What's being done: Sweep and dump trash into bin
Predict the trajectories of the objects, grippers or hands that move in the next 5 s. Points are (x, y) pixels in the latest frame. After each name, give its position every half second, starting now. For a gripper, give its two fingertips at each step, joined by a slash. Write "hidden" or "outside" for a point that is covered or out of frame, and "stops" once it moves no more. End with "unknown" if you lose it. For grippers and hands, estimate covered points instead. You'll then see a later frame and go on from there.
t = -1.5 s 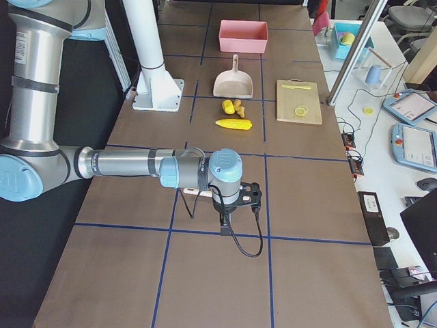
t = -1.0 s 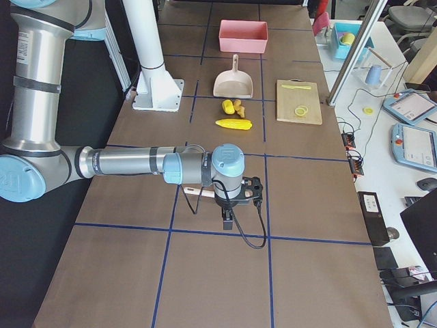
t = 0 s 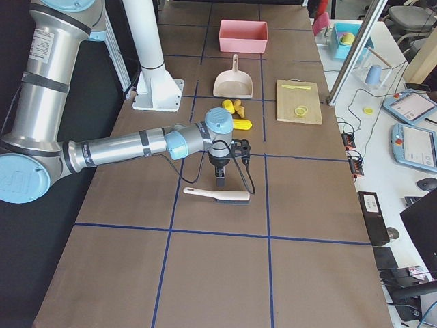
robot's left gripper: outside/(236, 4) outside/(236, 4) outside/(236, 4) outside/(236, 4) outside/(236, 4) outside/(239, 3) outside/(249, 1) outside/(253, 3) (263, 14)/(252, 17) (258, 35)/(245, 36) (249, 53)/(235, 53)
robot's right gripper: (220, 165)/(221, 185) (212, 177)/(211, 196) (207, 183)/(206, 201) (203, 186)/(203, 203) (202, 195)/(202, 200) (203, 194)/(203, 199) (204, 191)/(204, 196) stops

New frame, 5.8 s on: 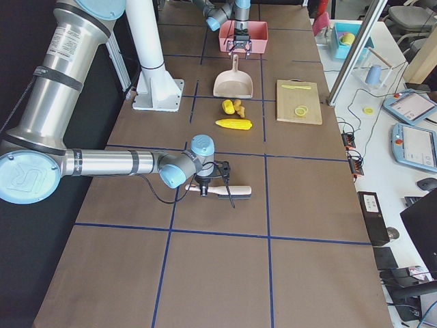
beige hand brush with dark bristles: (223, 191) (223, 192) (222, 192) (222, 192) (222, 193) (222, 192) (222, 192) (223, 187) (225, 176) (226, 164) (229, 149)
robot's left gripper: (244, 62)/(230, 62) (239, 69)/(225, 68) (238, 72)/(225, 71) (238, 72)/(227, 72) (236, 72)/(231, 71) stops
robot's right gripper: (204, 190)/(204, 195) (204, 191)/(204, 196) (204, 191)/(204, 196) (204, 191)/(203, 196) (203, 191)/(203, 196) (204, 192)/(203, 196) (204, 191)/(204, 196) (204, 191)/(204, 196) (205, 187)/(205, 192) (210, 167)/(209, 172) (215, 142)/(214, 146)

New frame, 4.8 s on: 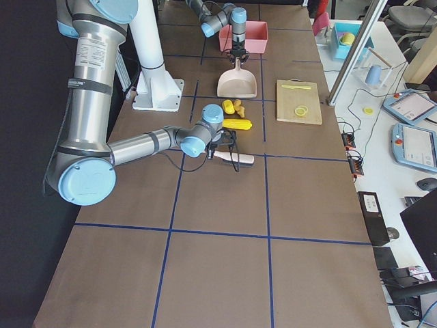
beige hand brush with dark bristles: (227, 156) (232, 135) (230, 128) (226, 123) (223, 118) (221, 113) (220, 110) (219, 107) (220, 104) (220, 100) (221, 97)
yellow corn cob: (234, 124) (234, 124) (234, 124) (234, 121) (235, 117) (236, 113) (235, 110) (234, 107) (235, 104) (235, 100) (236, 97)
tan ginger root: (239, 108) (239, 108) (239, 108) (239, 108) (240, 107) (240, 107) (242, 105) (244, 103) (245, 100) (246, 98) (247, 94)
small yellow potato: (228, 107) (228, 107) (228, 107) (228, 106) (228, 105) (228, 103) (227, 101) (227, 98) (227, 95) (227, 92) (228, 89)
robot's right gripper: (212, 151)/(211, 156) (216, 130)/(216, 134) (213, 124)/(212, 128) (211, 121)/(210, 125) (208, 114)/(207, 117) (206, 111)/(205, 114) (205, 107)/(204, 110) (204, 104)/(203, 107) (204, 100)/(203, 103) (206, 97)/(205, 100) (207, 93)/(206, 96)

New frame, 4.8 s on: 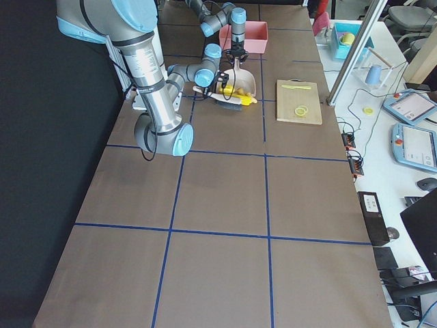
beige hand brush with dark bristles: (221, 98) (222, 95) (223, 91) (224, 88) (225, 86) (225, 83) (225, 81) (225, 78) (224, 79) (223, 82) (222, 85)
yellow corn cob: (236, 98) (236, 94) (237, 90) (237, 87) (237, 86) (237, 85) (237, 84) (237, 84) (237, 85) stops
tan ginger root: (247, 96) (248, 90) (248, 84) (249, 80) stops
small yellow potato: (227, 90) (228, 87) (228, 84) (229, 81) stops
robot's right gripper: (207, 95)/(206, 98) (208, 91)/(207, 94) (209, 89)/(208, 92) (210, 86)/(209, 89) (210, 83)/(210, 87) (211, 81)/(210, 84) (211, 79)/(210, 82) (211, 77)/(210, 80) (210, 78)/(209, 81) (209, 81)/(208, 84) (207, 83)/(206, 87)

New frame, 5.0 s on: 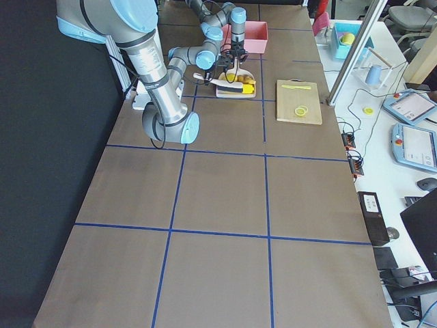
beige hand brush with dark bristles: (222, 84) (223, 93) (225, 102) (226, 109) stops
beige dustpan: (236, 81) (237, 81) (237, 80) (238, 79) (241, 73) (248, 56) (255, 39) (262, 23) (267, 16) (264, 14) (260, 11)
yellow corn cob: (237, 88) (238, 88) (238, 88) (240, 87) (243, 80) (250, 62) (257, 43) (263, 26) (268, 19) (264, 19) (260, 19)
tan ginger root: (247, 80) (247, 80) (247, 80) (247, 79) (249, 74) (255, 57) (260, 40) (266, 24) (271, 14) (269, 12) (267, 10)
small yellow potato: (231, 78) (231, 78) (232, 78) (232, 77) (233, 71) (240, 55) (247, 38) (253, 23) (258, 16) (255, 14) (253, 11)
robot's left gripper: (237, 69)/(233, 69) (238, 69)/(233, 69) (238, 69)/(233, 69) (238, 69)/(233, 69) (240, 64)/(235, 64) (246, 49)/(241, 49) (254, 33)/(250, 33) (259, 20)/(255, 20) (263, 12)/(258, 13) (262, 8)/(258, 9) (259, 3)/(254, 4)
robot's right gripper: (207, 83)/(206, 86) (208, 96)/(208, 99) (210, 106)/(210, 110) (210, 109)/(210, 112) (209, 111)/(209, 114) stops

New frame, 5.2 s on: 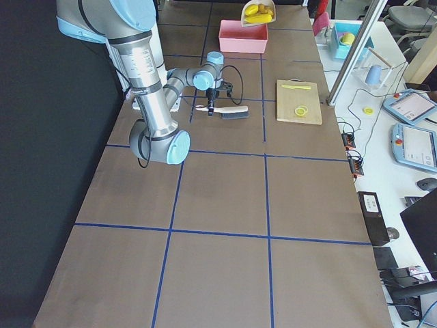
small yellow potato: (251, 10) (250, 12) (249, 14) (248, 15) (249, 15) (250, 15) (250, 15) (249, 15) (248, 13) (248, 10) (253, 25)
robot's left gripper: (259, 1)/(255, 1) outside outside outside outside outside outside outside outside outside outside

